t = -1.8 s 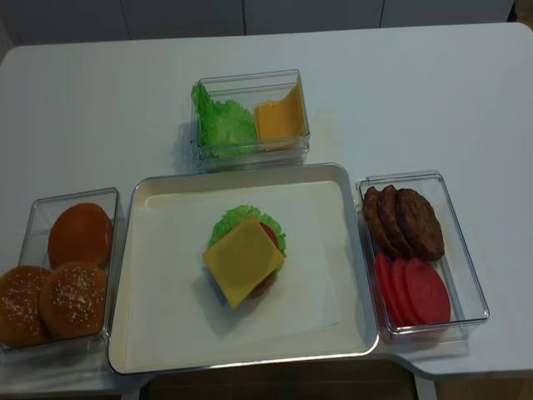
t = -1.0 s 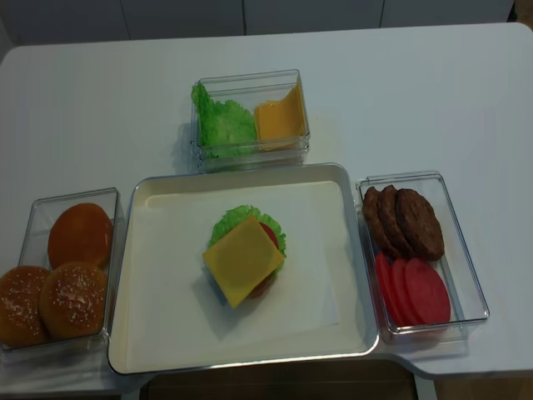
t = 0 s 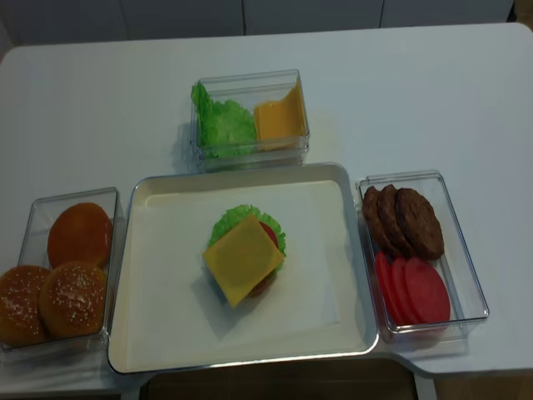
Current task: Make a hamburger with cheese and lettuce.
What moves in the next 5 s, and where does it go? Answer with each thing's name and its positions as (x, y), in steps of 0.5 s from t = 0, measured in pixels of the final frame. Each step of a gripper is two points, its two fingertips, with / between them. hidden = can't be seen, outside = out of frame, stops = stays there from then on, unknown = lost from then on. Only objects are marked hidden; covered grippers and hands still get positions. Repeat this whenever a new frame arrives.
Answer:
black robot gripper: outside outside outside outside (9, 282)/(0, 303) (13, 286)/(0, 305) (16, 289)/(1, 307) (17, 291)/(2, 307) stops

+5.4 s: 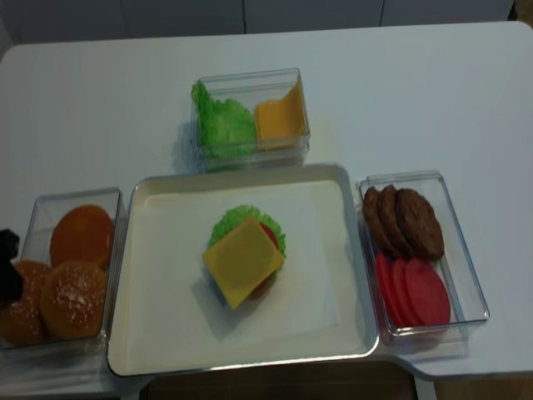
sesame top bun: (23, 302) (13, 291) (12, 288) (2, 252) (16, 240) (47, 227) (87, 215) (139, 196) (176, 192) (203, 192) (229, 193)
black robot gripper: (22, 288)/(9, 300) (8, 268)/(0, 280) (9, 265)/(0, 276) (0, 230)/(0, 241) (12, 217)/(7, 227) (40, 205)/(33, 215) (80, 192)/(73, 202) (129, 175)/(123, 185) (167, 171)/(160, 182) (192, 172)/(186, 183) (217, 172)/(211, 184)

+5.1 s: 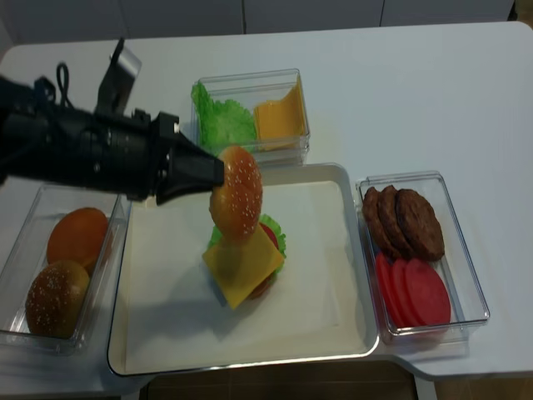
sesame top bun: (236, 193) (246, 197) (248, 226) (243, 211) (245, 222) (248, 226) (250, 230) (251, 233) stops
black robot gripper: (223, 173)/(217, 184) (230, 177)/(226, 191) (230, 206)/(227, 221) (226, 192)/(224, 207) (228, 202)/(226, 217) (230, 206)/(228, 221) (231, 210)/(229, 225) (230, 214)/(229, 229) (229, 218)/(228, 233) (230, 222)/(228, 238) (230, 222)/(228, 240)

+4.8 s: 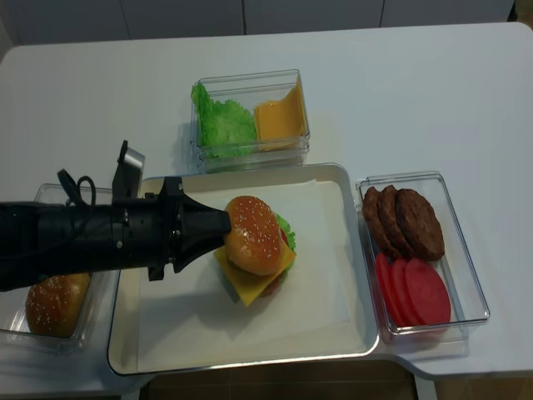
sesame top bun: (253, 235) (251, 238) (249, 240) (248, 241) (247, 242) (246, 243) (247, 244) (251, 244) stops
black robot gripper: (230, 222)/(228, 238) (231, 223)/(227, 243) (232, 223)/(226, 248) (232, 223)/(226, 252) (231, 225)/(224, 254) (232, 225)/(224, 256) (234, 226)/(225, 258) (238, 227)/(228, 259) (240, 230)/(228, 263) stops

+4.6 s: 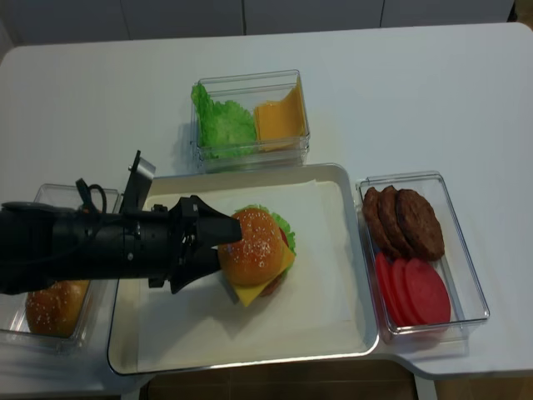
black robot gripper: (241, 230)/(227, 262) (240, 233)/(224, 262) (238, 234)/(219, 261) (235, 231)/(214, 256) (229, 220)/(209, 244) (213, 206)/(199, 225) (205, 204)/(195, 214) (188, 212)/(181, 217) (138, 222)/(131, 226) (83, 253)/(76, 256) (54, 271)/(47, 274)

